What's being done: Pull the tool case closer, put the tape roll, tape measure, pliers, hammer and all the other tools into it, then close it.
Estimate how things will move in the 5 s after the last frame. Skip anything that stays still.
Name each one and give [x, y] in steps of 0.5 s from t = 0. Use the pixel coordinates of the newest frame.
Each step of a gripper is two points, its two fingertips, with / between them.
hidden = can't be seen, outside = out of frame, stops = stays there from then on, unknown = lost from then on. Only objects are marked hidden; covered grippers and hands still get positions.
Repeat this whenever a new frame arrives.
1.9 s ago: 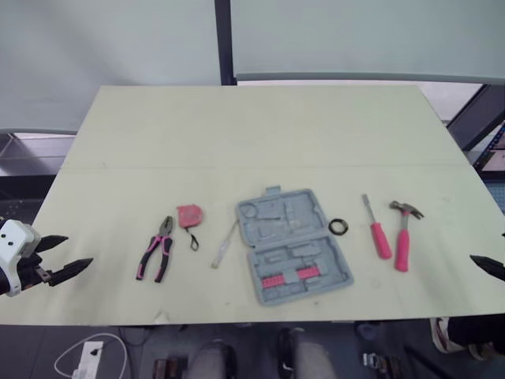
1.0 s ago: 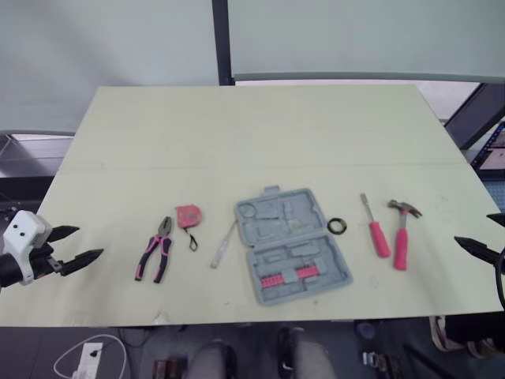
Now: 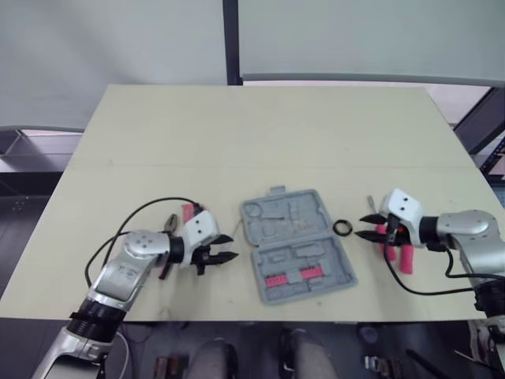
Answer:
grey tool case: [297, 246] [297, 246] [296, 247] [293, 251] [290, 255] [286, 270] [283, 280] [280, 283] [286, 284] stops
left gripper: [234, 240]/[239, 254] [241, 244]/[244, 251] [246, 247]/[248, 249] [248, 249]/[249, 251] [250, 251]/[251, 253] [245, 263]/[246, 265] [241, 272]/[242, 273] [238, 274]/[239, 276] [244, 276]/[245, 278] [247, 275]/[248, 276] [212, 265]/[217, 269]
right gripper: [359, 220]/[353, 233] [344, 225]/[341, 232] [334, 232]/[332, 234] [330, 240]/[329, 242] [326, 248]/[325, 249] [324, 262]/[323, 264] [322, 272]/[321, 274] [320, 276]/[320, 278] [326, 276]/[325, 278] [329, 277]/[328, 278] [365, 270]/[363, 276]

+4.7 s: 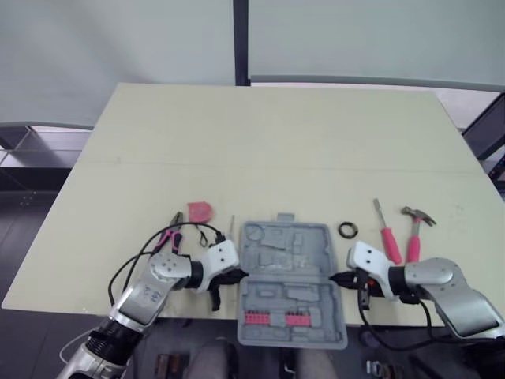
black tape roll: [347, 230] [346, 229] [345, 229] [343, 228] [342, 227] [340, 226] [339, 226] [340, 225] [308, 224] [254, 228] [244, 231]
pink tape measure: [200, 212] [198, 213] [197, 213] [196, 214] [194, 214] [192, 215] [191, 215] [191, 215] [190, 215] stops
clear tester screwdriver: [229, 241] [227, 241] [226, 241] [224, 242] [223, 242] [221, 242] [220, 242] stops
left gripper: [248, 273]/[249, 275] [188, 260]/[197, 266] [127, 246]/[145, 256] [67, 233]/[93, 247] [130, 221]/[148, 246] [194, 209]/[204, 245] [246, 200]/[249, 246] [246, 203]/[249, 248] [220, 208]/[226, 250] [189, 216]/[197, 255] [185, 220]/[194, 258]
right gripper: [330, 277]/[329, 279] [388, 266]/[385, 273] [447, 255]/[441, 268] [503, 243]/[497, 263] [450, 234]/[445, 254] [396, 225]/[392, 245] [350, 218]/[348, 239] [343, 222]/[339, 236] [309, 225]/[305, 231] [254, 227]/[251, 234] [242, 228]/[240, 235]

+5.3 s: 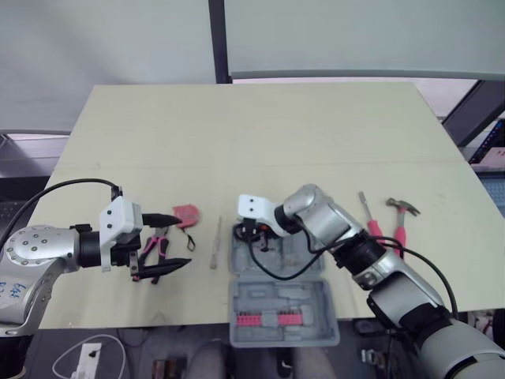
black tape roll: [242, 231] [244, 234] [244, 233] [243, 233] [243, 233] [244, 233] [251, 234] [250, 234] [248, 235] [253, 234] [257, 233]
pink tape measure: [186, 216] [186, 216] [186, 216] [185, 216] [185, 216] [185, 216] [191, 214] [189, 215] [187, 216] [192, 214] [197, 213]
left gripper: [182, 221]/[192, 260] [184, 216]/[193, 255] [186, 215]/[195, 254] [188, 214]/[197, 252] [189, 212]/[198, 250] [188, 210]/[198, 248] [173, 218]/[185, 253] [97, 232]/[119, 254] [66, 234]/[93, 250] [132, 226]/[159, 239] [179, 230]/[203, 235]
right gripper: [240, 228]/[238, 235] [241, 230]/[240, 236] [238, 229]/[238, 235] [236, 229]/[235, 235] [235, 229]/[234, 234] [236, 229]/[235, 234] [310, 222]/[302, 234] outside [500, 216]/[465, 235] [405, 210]/[379, 237] [322, 222]/[308, 259]

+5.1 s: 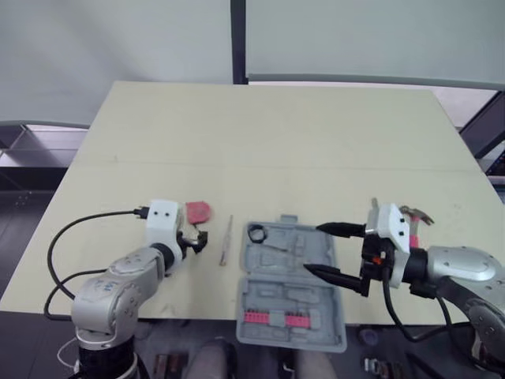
pink tape measure: [198, 212] [200, 212] [200, 212] [199, 234] [197, 256] [196, 273] [196, 273] [197, 273] [197, 273] [197, 273] [223, 230]
left gripper: [181, 232]/[205, 235] [197, 233]/[208, 236] [201, 234]/[207, 235] [196, 254]/[201, 256] [190, 274]/[195, 277] [180, 289]/[187, 301] [170, 272]/[175, 312] [184, 254]/[181, 292] [200, 254]/[198, 289] [205, 261]/[202, 289] [233, 215]/[229, 248]
right gripper: [316, 227]/[303, 265] [311, 221]/[299, 260] [312, 222]/[300, 260] [316, 232]/[308, 272] [321, 242]/[316, 284] [330, 249]/[327, 292] [353, 247]/[347, 289] [361, 251]/[353, 293] [362, 254]/[353, 296] [361, 254]/[352, 297] [324, 229]/[312, 254]

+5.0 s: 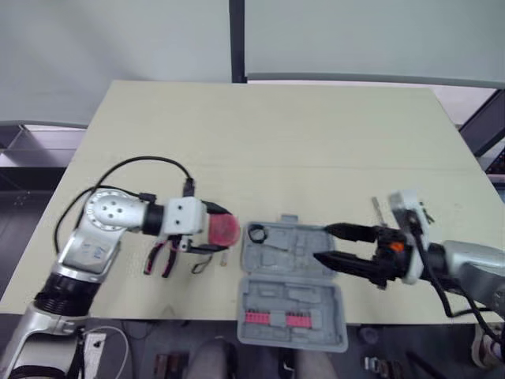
pink tape measure: [223, 230] [262, 229] [269, 228] [303, 240] [374, 270] [370, 286] [367, 295] stops
left gripper: [233, 215]/[229, 248] [273, 214]/[267, 249] [280, 212]/[275, 247] [262, 217]/[257, 262] [224, 245]/[213, 294] [221, 248]/[211, 297] [222, 248]/[212, 297] [228, 242]/[219, 290] [231, 243]/[222, 293] [231, 246]/[221, 295] [230, 248]/[220, 298]
right gripper: [324, 229]/[312, 254] [278, 228]/[271, 232] [269, 231]/[266, 231] [303, 243]/[300, 243] [374, 275]/[371, 273] [371, 290]/[368, 289] [375, 299]/[373, 299] [392, 298]/[389, 299] [398, 264]/[392, 295] [386, 270]/[383, 304] [373, 276]/[374, 312]

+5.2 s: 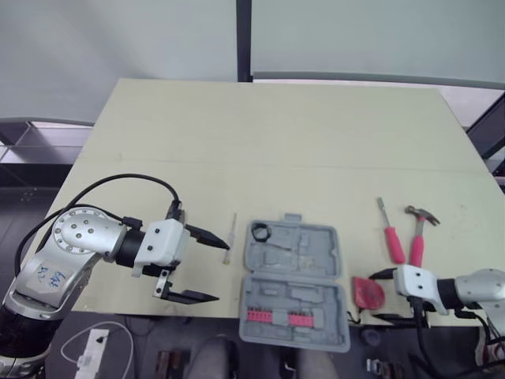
pink tape measure: [368, 294] [353, 270] [339, 247] [322, 240] [318, 239] [319, 239] [318, 239] [318, 239] [315, 240] stops
left gripper: [230, 249]/[220, 299] [232, 238]/[225, 285] [234, 227]/[230, 270] [234, 225]/[231, 268] [236, 225]/[232, 268] [234, 223]/[231, 266] [232, 221]/[229, 265] [232, 218]/[229, 261] stops
right gripper: [368, 278]/[371, 315] [354, 256]/[355, 289] [339, 235]/[339, 262] [324, 230]/[324, 253] [320, 229]/[319, 253] [323, 228]/[321, 243] [320, 231]/[319, 237] [321, 234]/[320, 239] [318, 233]/[316, 238] [314, 236]/[312, 241] [313, 237]/[312, 241]

